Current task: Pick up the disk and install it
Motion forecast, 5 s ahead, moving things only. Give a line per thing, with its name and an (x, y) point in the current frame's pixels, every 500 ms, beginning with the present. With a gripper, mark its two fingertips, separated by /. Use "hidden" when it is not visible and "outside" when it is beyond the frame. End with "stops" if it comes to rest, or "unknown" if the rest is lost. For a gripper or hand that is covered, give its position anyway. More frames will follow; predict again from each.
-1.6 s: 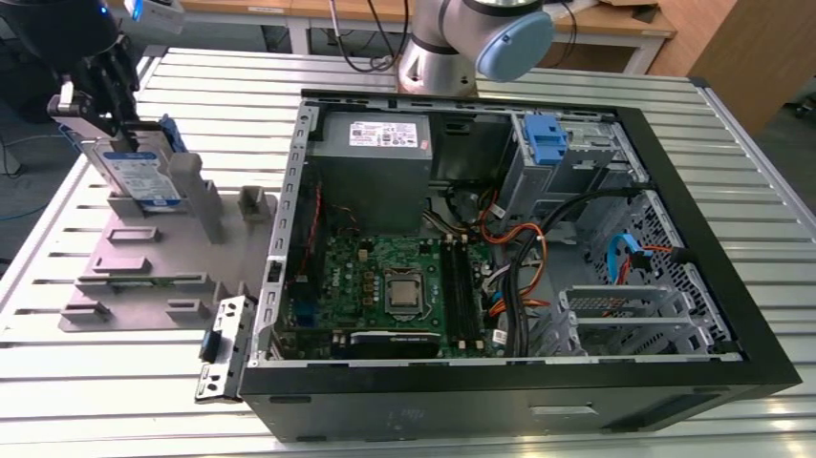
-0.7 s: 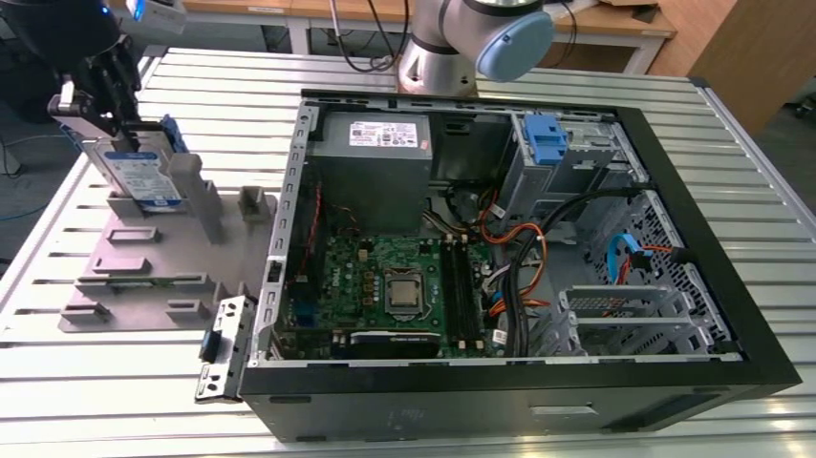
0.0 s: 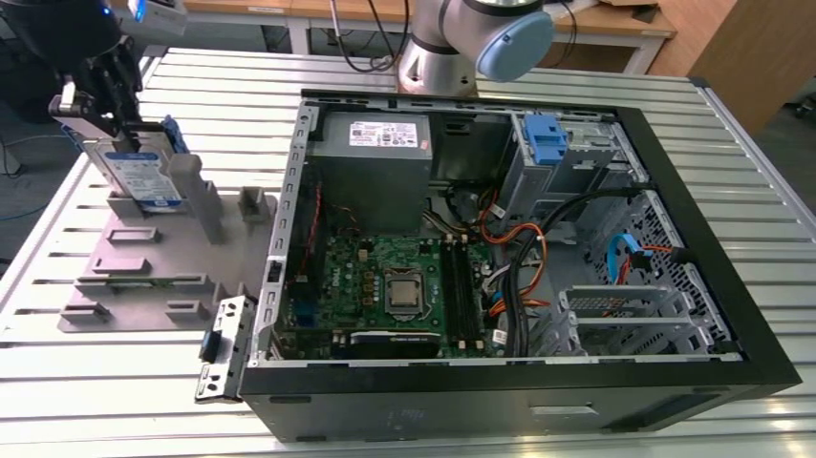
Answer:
hard disk in blue caddy: (140, 176) (141, 176) (141, 176) (141, 176) (139, 172) (137, 170) (136, 168) (135, 164) (133, 161) (131, 157) (129, 152)
gripper: (140, 138)/(132, 152) (141, 138)/(133, 153) (141, 138)/(134, 153) (142, 138)/(134, 153) (139, 133)/(131, 148) (137, 130)/(130, 144) (137, 129)/(129, 144) (137, 129)/(129, 144) (137, 128)/(128, 143) (133, 122)/(125, 137) (129, 113)/(121, 128)

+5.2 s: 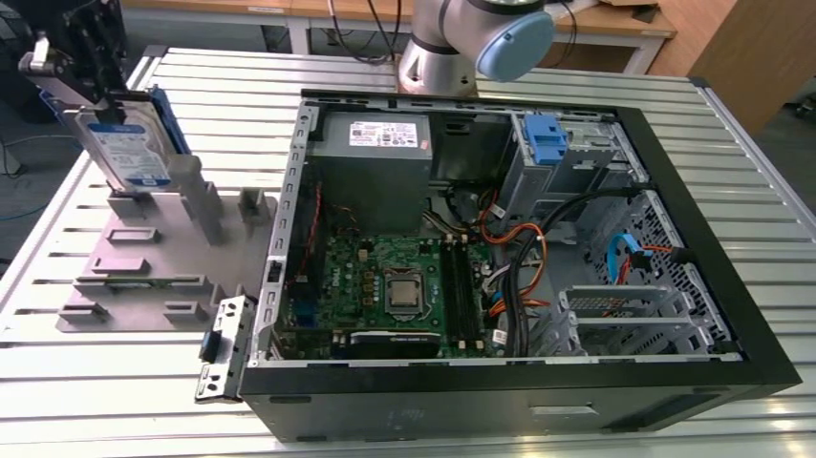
hard disk in blue caddy: (127, 149) (122, 138) (117, 128) (112, 120) (110, 116) (106, 108) (103, 100) (100, 93) (98, 90) (97, 89) (93, 81)
gripper: (127, 109)/(118, 124) (121, 98)/(112, 113) (117, 88)/(107, 103) (112, 79)/(102, 94) (110, 75)/(100, 90) (106, 66)/(95, 81) (100, 56)/(90, 71) (96, 47)/(85, 62) (94, 44)/(83, 59) (94, 44)/(83, 59) (90, 36)/(79, 51)

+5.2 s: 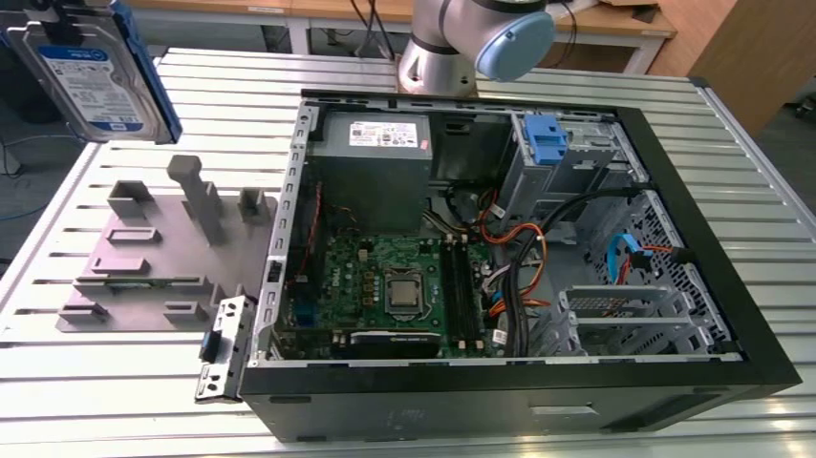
hard disk in blue caddy: (92, 78) (90, 74) (89, 71) (88, 68) (86, 64) (83, 61) (82, 59) (81, 56) (79, 52) (76, 47) (74, 42)
gripper: (88, 31)/(77, 46) (82, 19)/(70, 33) (81, 16)/(69, 30) (81, 15)/(68, 30) (81, 15)/(68, 29) (78, 11)/(66, 25) (77, 7)/(64, 21) (76, 6)/(63, 20) (73, 0)/(60, 14) outside/(57, 9) outside/(54, 3)

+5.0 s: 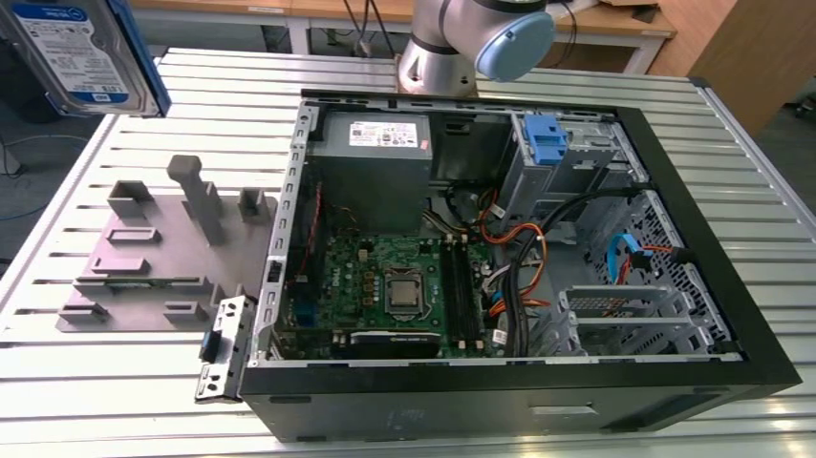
hard disk in blue caddy: (74, 42) (72, 38) (69, 33) (65, 25) (61, 19) (57, 11) (57, 9) (61, 9) (70, 9) (91, 10) (116, 11)
gripper: outside/(54, 3) outside outside outside outside outside outside outside outside outside outside

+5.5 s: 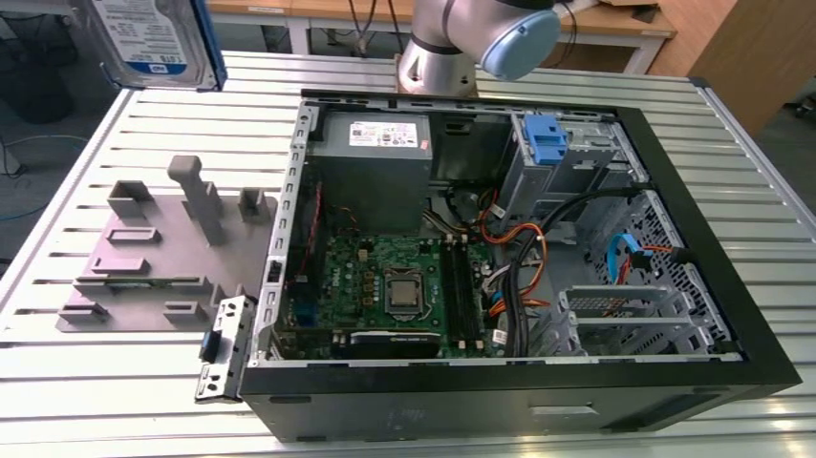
hard disk in blue caddy: (140, 11) (167, 13) (193, 14) (221, 15) (246, 16) (271, 17) (296, 18) (320, 19) (344, 20) (370, 22) (394, 24)

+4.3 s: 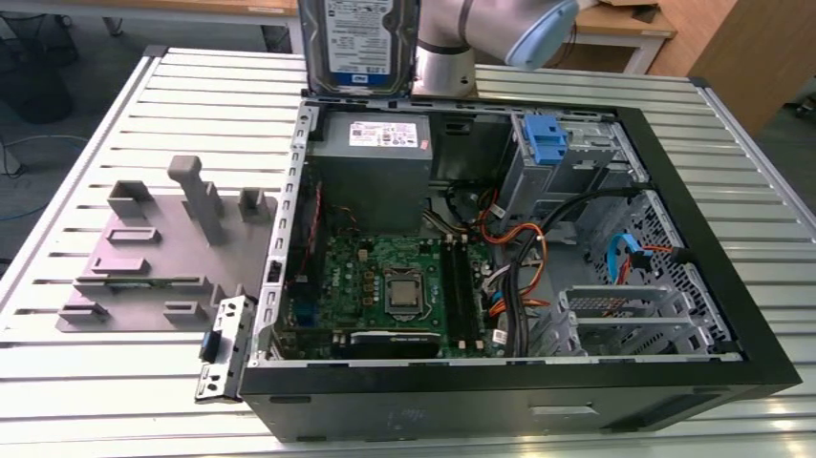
hard disk in blue caddy: (361, 22) (385, 23) (409, 25) (432, 26) (455, 28) (474, 29) (477, 30) (480, 34) (482, 39) (485, 47) (488, 55)
gripper: outside outside outside outside outside outside outside outside outside outside/(502, 4) outside/(504, 11)

